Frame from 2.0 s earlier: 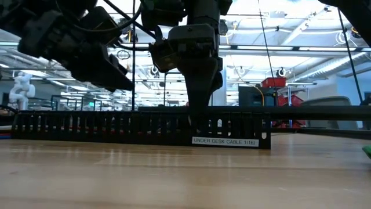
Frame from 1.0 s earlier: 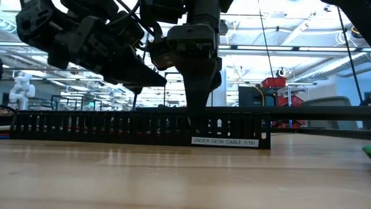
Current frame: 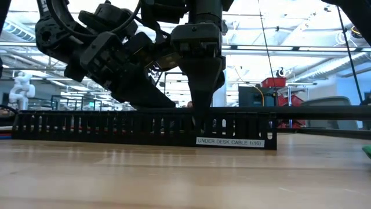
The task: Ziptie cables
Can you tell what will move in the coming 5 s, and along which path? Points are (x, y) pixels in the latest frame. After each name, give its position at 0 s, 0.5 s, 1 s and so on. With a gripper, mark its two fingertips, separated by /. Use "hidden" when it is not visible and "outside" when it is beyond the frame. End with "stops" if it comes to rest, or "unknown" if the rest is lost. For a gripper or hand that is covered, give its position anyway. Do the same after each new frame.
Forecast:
long black duct cover: (263, 113) (260, 113) (264, 113) (264, 112) (264, 112) (265, 109) (268, 104) (266, 112) (264, 115) stops
black zip tie: (155, 84) (146, 88) (150, 84) (148, 80) (146, 76) (144, 73) (144, 73) (144, 73) stops
robot's left gripper: (168, 121)/(168, 121) (173, 94)/(173, 94) (170, 105)/(170, 105) (162, 80)/(162, 80) (160, 84)/(160, 84) stops
robot's right gripper: (197, 117)/(202, 121) (193, 116)/(199, 120) (199, 117)/(204, 121) (210, 104)/(213, 109) (209, 100)/(213, 108) (204, 108)/(208, 112) (207, 100)/(207, 104) (205, 114)/(206, 116) (200, 111)/(202, 115) (202, 110)/(203, 116) (204, 111)/(205, 115)

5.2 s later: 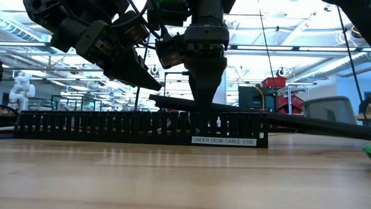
long black duct cover: (266, 117) (279, 96) (289, 83) (289, 96) (293, 109) (294, 119) (293, 118) stops
black zip tie: (141, 74) (143, 75) (145, 77) (145, 76) (145, 75) (146, 77) (148, 85) (154, 97) (163, 97) (173, 96) (181, 96)
robot's left gripper: (159, 87)/(159, 87) (162, 91)/(162, 91) (155, 100)/(155, 100) (155, 100)/(155, 100) (155, 98)/(155, 98) (156, 89)/(156, 89) (182, 85)/(182, 85) (203, 89)/(203, 89) (203, 108)/(203, 108) (205, 122)/(205, 122) (203, 125)/(203, 125)
robot's right gripper: (203, 111)/(204, 115) (224, 110)/(223, 114) (253, 83)/(250, 92) (249, 106)/(248, 109) (261, 124)/(258, 124) (261, 123)/(256, 122) (253, 122)/(249, 122) (255, 120)/(251, 121) (253, 121)/(249, 121) (255, 121)/(251, 121) (263, 118)/(249, 122)

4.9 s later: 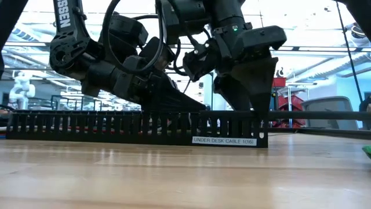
black zip tie: (181, 96) (182, 95) (182, 95) (179, 95) (179, 95) (178, 95) (170, 96) (146, 100) (142, 98) (141, 97) (140, 96)
robot's left gripper: (203, 125)/(203, 125) (203, 126)/(203, 126) (203, 126)/(203, 126) (202, 128)/(202, 128) (202, 128)/(202, 128) (203, 128)/(203, 128) (204, 115)/(204, 115) (192, 103)/(192, 103) (128, 98)/(128, 98) (112, 91)/(97, 80) (102, 104)/(81, 91)
robot's right gripper: (260, 118)/(249, 122) (269, 113)/(253, 121) (265, 112)/(251, 120) (227, 85)/(222, 90) (245, 86)/(245, 87) (252, 111)/(252, 111) (245, 112)/(245, 112) (241, 113)/(241, 113) stops

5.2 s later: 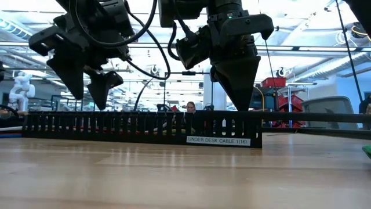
black slotted cable duct: (142, 128) (144, 128) (147, 128) (153, 128) (159, 128) (164, 128) (166, 128) (170, 128) stops
long black duct cover: (291, 116) (290, 116) (291, 116) (293, 116) (295, 116) (297, 116) (299, 116) stops
black zip tie: (140, 96) (141, 101) (144, 102) (148, 102) (152, 103) (155, 104) (157, 105) (157, 105) (160, 102) (163, 97) (164, 96)
bundle of coloured cables: (108, 127) (110, 127) (111, 127) (113, 127) (116, 128) (118, 128) (120, 128) (121, 128) stops
robot's left gripper: (101, 107)/(80, 97) (99, 130)/(78, 125) (102, 144)/(83, 144) (105, 147)/(87, 147) (110, 146)/(94, 145) (119, 143)/(106, 143) (118, 144)/(105, 143) (121, 142)/(108, 141) (123, 141)/(111, 141) stops
robot's right gripper: (241, 114)/(241, 114) (241, 114)/(241, 114) (241, 114)/(241, 114) (240, 114)/(240, 114) (232, 115)/(232, 115) (216, 116)/(216, 116) (211, 125)/(211, 125) (196, 120)/(196, 120) (177, 109)/(177, 109) (170, 92)/(170, 92) (225, 75)/(225, 76)

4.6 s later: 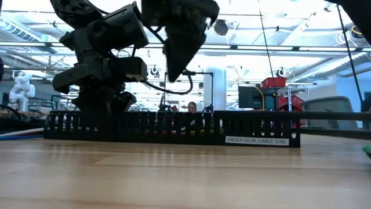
black slotted cable duct: (172, 128) (172, 128) (172, 128) (172, 128) (172, 128) (173, 128) (174, 128) (173, 128) (173, 128) (179, 127) (182, 126)
long black duct cover: (300, 116) (300, 116) (300, 116) (300, 116) (300, 116) (300, 116) (292, 116) (288, 116) (288, 116) (291, 117) (293, 117)
black zip tie: (164, 96) (164, 96) (164, 96) (164, 96) (164, 96) (164, 96) (164, 96) (164, 96) (164, 96) (170, 97) (173, 96)
robot's left gripper: (124, 141)/(112, 141) (124, 141)/(111, 141) (124, 141)/(111, 141) (124, 141)/(111, 141) (124, 141)/(112, 141) (126, 141)/(114, 141) (126, 141)/(114, 141) (127, 140)/(115, 140) (129, 140)/(117, 140) (132, 138)/(122, 138) (135, 137)/(125, 137)
robot's right gripper: (171, 81)/(171, 82) (235, 80)/(235, 80) (269, 106)/(268, 106) (252, 90)/(252, 90) (270, 84)/(270, 84) (266, 102)/(266, 102) (253, 118)/(253, 118) (236, 119)/(236, 119) (211, 132)/(211, 132) (195, 117)/(195, 117) (208, 77)/(208, 77)

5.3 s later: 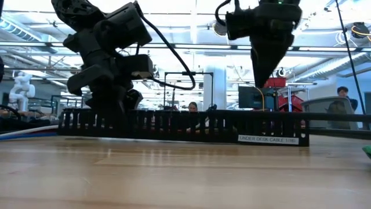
black slotted cable duct: (183, 126) (179, 127) (175, 127) (174, 128) (171, 128) (172, 128) (175, 128) (175, 128) (175, 128) (177, 128) (179, 128)
black zip tie: (173, 96) (170, 96) (168, 97) (167, 98) (164, 98) (164, 89) (166, 81) (164, 78) (163, 79) (164, 80) (166, 81)
bundle of coloured cables: (130, 125) (128, 126) (125, 127) (125, 128) (123, 128) (124, 128) (125, 128) stops
robot's left gripper: (138, 135)/(128, 135) (135, 137)/(125, 137) (130, 139)/(120, 138) (131, 138)/(121, 138) (128, 134)/(118, 133) (130, 123)/(114, 120) (193, 63)/(184, 53) (223, 14)/(223, 9) (192, 81)/(176, 69) (179, 118)/(168, 109) (190, 125)/(183, 118)
robot's right gripper: (257, 86)/(257, 86) (255, 124)/(255, 124) (230, 129)/(230, 129) (227, 106)/(227, 106) (224, 75)/(224, 76) (234, 79)/(232, 82) (265, 84)/(262, 85) (294, 65)/(290, 66) (303, 33)/(304, 36) (298, 39)/(298, 41) (297, 39)/(298, 41)

